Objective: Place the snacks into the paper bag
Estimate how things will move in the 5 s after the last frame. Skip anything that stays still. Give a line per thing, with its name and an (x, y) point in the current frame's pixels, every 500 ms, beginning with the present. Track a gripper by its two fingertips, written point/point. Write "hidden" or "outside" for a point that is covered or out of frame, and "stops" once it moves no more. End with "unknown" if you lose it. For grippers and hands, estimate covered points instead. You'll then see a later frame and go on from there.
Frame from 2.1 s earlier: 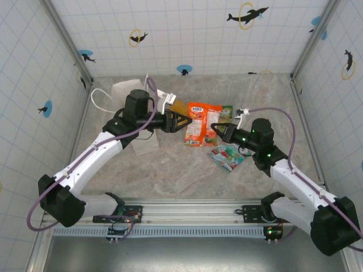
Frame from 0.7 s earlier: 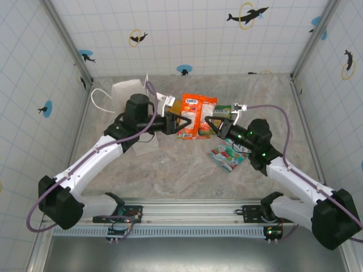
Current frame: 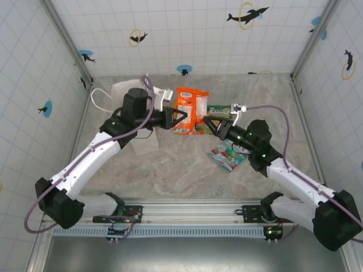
orange Fox's candy packet: (191, 111) (172, 83) (140, 63) (126, 69) (124, 74) (125, 83) (133, 105) (137, 111) (141, 111) (144, 111) (144, 110)
robot's left gripper: (185, 115)/(186, 115) (171, 86)/(172, 87) (139, 66)/(141, 66) (127, 76)/(130, 76) (116, 65)/(118, 65) (128, 88)/(130, 88) (136, 102)/(138, 101) (128, 100)/(131, 99) (132, 98)/(140, 96) (143, 99)/(151, 98) (163, 113)/(168, 113)
robot's right gripper: (205, 118)/(208, 118) (211, 121)/(218, 122) (210, 130)/(217, 130) (209, 132)/(216, 133) (208, 133)/(215, 133) (206, 135)/(213, 135) (206, 136)/(213, 136) (206, 136)/(213, 136) (206, 136)/(213, 136) (214, 140)/(221, 142) (233, 158)/(239, 163)

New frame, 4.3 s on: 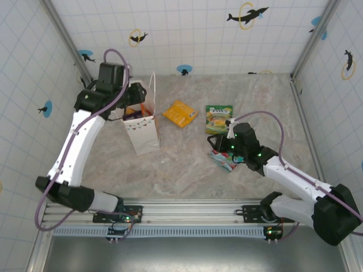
robot's left gripper: (137, 94)/(146, 92) (157, 112)/(163, 111) (186, 125)/(191, 127) (209, 136)/(215, 138) (216, 138)/(225, 140) (213, 146)/(222, 147) (213, 149)/(222, 150) (215, 149)/(221, 150) (216, 149)/(222, 150) (217, 149)/(223, 149) (215, 146)/(222, 147)
robot's right gripper: (208, 138)/(215, 139) (230, 150)/(236, 154) (238, 155)/(243, 161) (241, 156)/(246, 162) (239, 161)/(244, 167) (235, 161)/(241, 167) (234, 160)/(240, 165) (234, 157)/(240, 162) (231, 156)/(236, 160) (231, 153)/(234, 156) (233, 154)/(234, 155)

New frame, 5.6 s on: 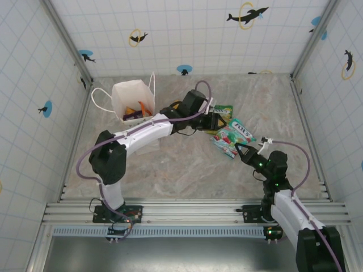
teal Fox's candy packet: (233, 138) (231, 130) (231, 125) (230, 124) (230, 124) (220, 110) (185, 81) (147, 60) (134, 81) (130, 106) (132, 112)
robot's left gripper: (216, 126)/(226, 125) (218, 120)/(226, 119) (216, 115)/(223, 114) (224, 118)/(227, 117) (226, 119)/(227, 119) (217, 105)/(218, 105) (187, 72)/(189, 72) (143, 56)/(145, 56) (125, 70)/(127, 69) (126, 94)/(128, 93) (130, 101)/(131, 100)
robot's right gripper: (235, 144)/(236, 144) (234, 136)/(235, 136) (236, 133)/(236, 133) (235, 133)/(235, 133) (234, 134)/(235, 133) (229, 133)/(232, 132) (209, 135)/(215, 133) (198, 138)/(204, 137) (195, 141)/(201, 139) stops

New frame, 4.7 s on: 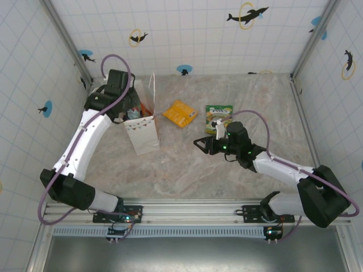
green Fox's candy packet: (219, 120) (219, 120) (219, 120) (219, 120) (219, 120) (219, 120) (219, 120) (219, 121) (220, 122) (222, 127) (225, 135)
robot's left gripper: (129, 99)/(130, 98) (129, 103)/(130, 102) (130, 107)/(136, 105) (128, 94)/(138, 89) (147, 87)/(156, 85) (180, 95)/(189, 95) (187, 96)/(197, 97) (195, 93)/(205, 94) (196, 93)/(206, 94) (195, 93)/(205, 95) (195, 106)/(205, 107)
robot's right gripper: (194, 142)/(200, 140) (194, 143)/(200, 141) (194, 144)/(201, 142) (195, 142)/(201, 140) (204, 137)/(212, 137) (220, 132)/(228, 136) (231, 127)/(239, 131) (224, 118)/(232, 121) (226, 117)/(227, 117) (229, 122)/(229, 123) (231, 133)/(232, 133)

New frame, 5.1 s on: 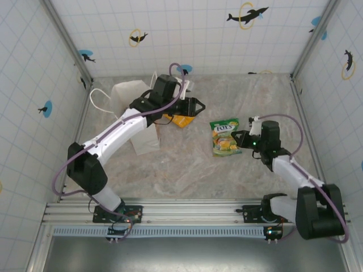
green Fox's candy packet: (226, 137) (226, 126) (226, 116) (224, 112) (218, 110) (210, 102) (202, 94) (168, 78) (139, 67) (134, 75) (135, 88)
robot's left gripper: (195, 107)/(205, 108) (195, 105)/(203, 106) (198, 106)/(204, 108) (202, 107)/(207, 109) (208, 111)/(211, 113) (211, 113)/(211, 113) (198, 96)/(199, 97) (167, 77)/(169, 77) (134, 69)/(135, 69) (120, 69)/(122, 69) (127, 74)/(128, 73)
robot's right gripper: (232, 133)/(232, 133) (235, 125)/(235, 125) (236, 116)/(236, 116) (235, 112)/(236, 112) (231, 112)/(232, 112) (230, 112)/(230, 111) (225, 116)/(229, 116) (215, 123)/(221, 123) (209, 126)/(215, 126) (206, 128)/(212, 128) (204, 130)/(211, 130)

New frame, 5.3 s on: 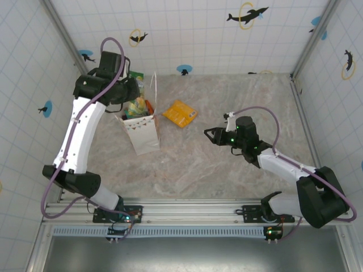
green Fox's candy packet: (135, 95) (136, 100) (138, 105) (139, 109) stops
robot's left gripper: (133, 93)/(135, 92) (129, 107)/(130, 107) (132, 111)/(134, 110) (127, 90)/(137, 85) (130, 92)/(141, 87) (135, 93)/(146, 89) (135, 93)/(146, 88) (134, 93)/(144, 88) (134, 86)/(143, 85) stops
robot's right gripper: (204, 132)/(211, 132) (205, 132)/(211, 132) (205, 131)/(212, 131) (205, 131)/(211, 131) (198, 125)/(205, 127) (183, 130)/(189, 134) (180, 124)/(184, 130) (182, 126)/(183, 126) (189, 121)/(189, 121) (190, 107)/(196, 110) (192, 112)/(198, 114)

